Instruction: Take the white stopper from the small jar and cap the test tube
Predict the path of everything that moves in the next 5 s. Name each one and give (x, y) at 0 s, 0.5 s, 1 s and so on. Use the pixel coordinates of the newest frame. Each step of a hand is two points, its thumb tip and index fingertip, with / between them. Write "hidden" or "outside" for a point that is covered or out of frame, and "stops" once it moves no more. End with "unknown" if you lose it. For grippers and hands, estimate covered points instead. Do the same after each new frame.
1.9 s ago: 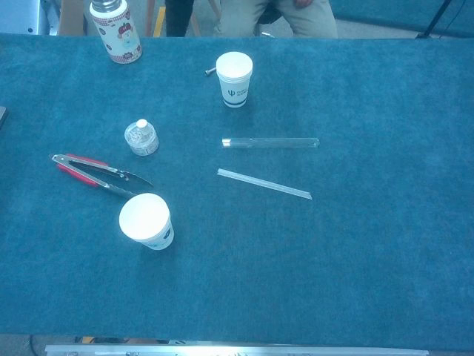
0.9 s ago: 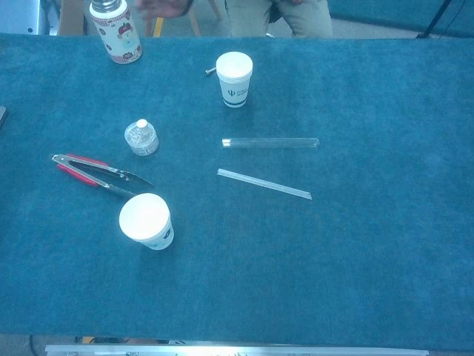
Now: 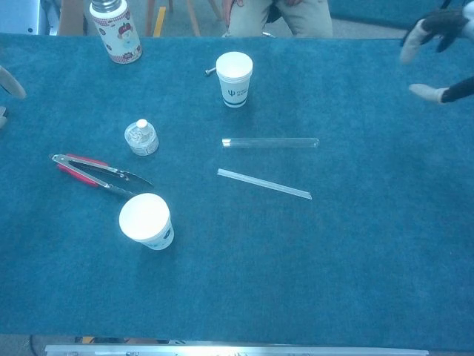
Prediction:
white stopper: (143, 126) (143, 126) (143, 126) (143, 126) (143, 126) (143, 126) (143, 126) (143, 126) (141, 125) (128, 109) (114, 97)
left robot hand: (5, 119)/(24, 96) (61, 128)/(79, 108) (118, 126)/(136, 110) (124, 122)/(139, 99) (131, 128)/(142, 110) (134, 132)/(146, 115) (136, 133)/(146, 118) (137, 134)/(145, 121) (137, 131)/(144, 120) (127, 115)/(132, 107) (115, 103)/(118, 94)
right robot hand: (410, 88)/(404, 61) (398, 73)/(391, 45) (418, 70)/(413, 39) (418, 75)/(413, 45) (421, 75)/(416, 45) (430, 73)/(425, 44) (432, 73)/(428, 45) (435, 71)/(430, 42) (435, 72)/(431, 44) (424, 83)/(419, 57) (400, 97)/(394, 74)
human hand on the left: (241, 5)/(227, 26) (241, 4)/(227, 26) (220, 26)/(216, 32) outside outside (196, 13)/(185, 22) outside outside outside outside outside
human hand on the right: (285, 0)/(290, 5) (283, 0)/(289, 6) (283, 0)/(290, 5) (217, 1)/(220, 9) (222, 1)/(224, 8) (216, 7)/(210, 19) outside outside outside outside outside

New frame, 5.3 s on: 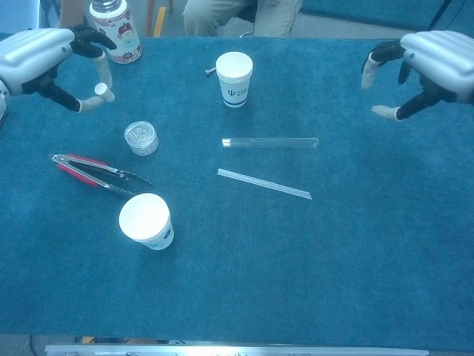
white stopper: (104, 93) (95, 90) (94, 90) (87, 92) (83, 95) (82, 98) (82, 98) (83, 99) (76, 90) (70, 67) (71, 38)
glass test tube: (270, 142) (270, 142) (270, 142) (270, 142) (270, 142) (270, 142) (270, 141) (271, 142) (266, 131) (256, 111) (228, 94)
left robot hand: (104, 99)/(108, 88) (94, 96)/(99, 84) (93, 96)/(98, 84) (86, 99)/(92, 87) (83, 103)/(89, 90) (81, 105)/(88, 92) (81, 106)/(88, 93) (82, 107)/(89, 94) (75, 97)/(82, 84) (68, 75)/(75, 61) (69, 46)/(76, 31)
right robot hand: (373, 109)/(365, 88) (336, 116)/(329, 99) (298, 136)/(290, 120) (275, 144)/(269, 128) (263, 147)/(258, 132) (262, 149)/(258, 135) (262, 147)/(259, 137) (261, 147)/(259, 138) (260, 136)/(256, 127) (253, 115)/(249, 105) (227, 99)/(222, 88)

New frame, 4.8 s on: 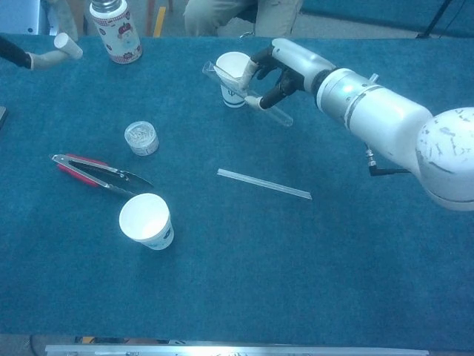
white stopper: (68, 46) (75, 28) (74, 24) (83, 33) (94, 40) (100, 42) (103, 47) (104, 49) (104, 46) (111, 45) (119, 49)
glass test tube: (247, 94) (206, 93) (179, 91) (161, 88) (153, 88) (149, 90) (150, 89) (150, 89) (151, 90) (161, 82) (169, 84)
left robot hand: (66, 54)/(73, 39) (73, 36)/(80, 22) (72, 32)/(80, 18) (81, 41)/(89, 28) (93, 48)/(98, 33) (99, 50)/(104, 34) (102, 55)/(106, 39) (104, 56)/(108, 41) (98, 49)/(116, 27) (85, 44)/(105, 13) (77, 38)/(98, 6)
right robot hand: (246, 99)/(241, 88) (205, 99)/(200, 88) (177, 96)/(174, 83) (159, 93)/(156, 81) (151, 93)/(149, 81) (147, 95)/(145, 83) (146, 94)/(144, 82) (146, 93)/(144, 82) (147, 94)/(145, 82) (158, 87)/(155, 75) (167, 88)/(163, 76)

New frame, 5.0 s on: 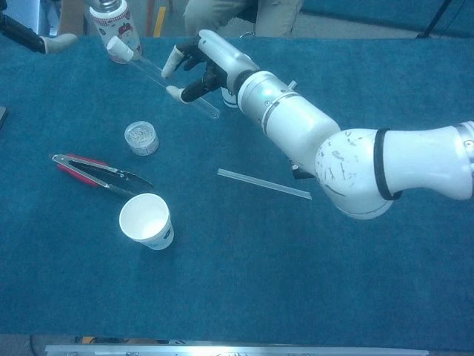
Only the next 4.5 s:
white stopper: (120, 49) (147, 64) (187, 99) (195, 132) (186, 149) (186, 157) (188, 163) stops
glass test tube: (170, 84) (201, 85) (239, 110) (244, 133) (234, 142) (234, 147) (236, 151) stops
left robot hand: (76, 38)/(97, 5) (43, 40)/(63, 0) (15, 53)/(35, 8) (10, 65)/(33, 21) (12, 67)/(36, 21) (15, 69)/(39, 23) (14, 67)/(37, 20) outside outside outside
right robot hand: (167, 88)/(164, 76) (199, 89)/(193, 78) (234, 114)/(229, 104) (240, 138)/(234, 129) (230, 148)/(226, 139) (229, 153)/(225, 145) (225, 149)/(219, 138) (226, 118)/(215, 105) (341, 60)/(327, 38) outside

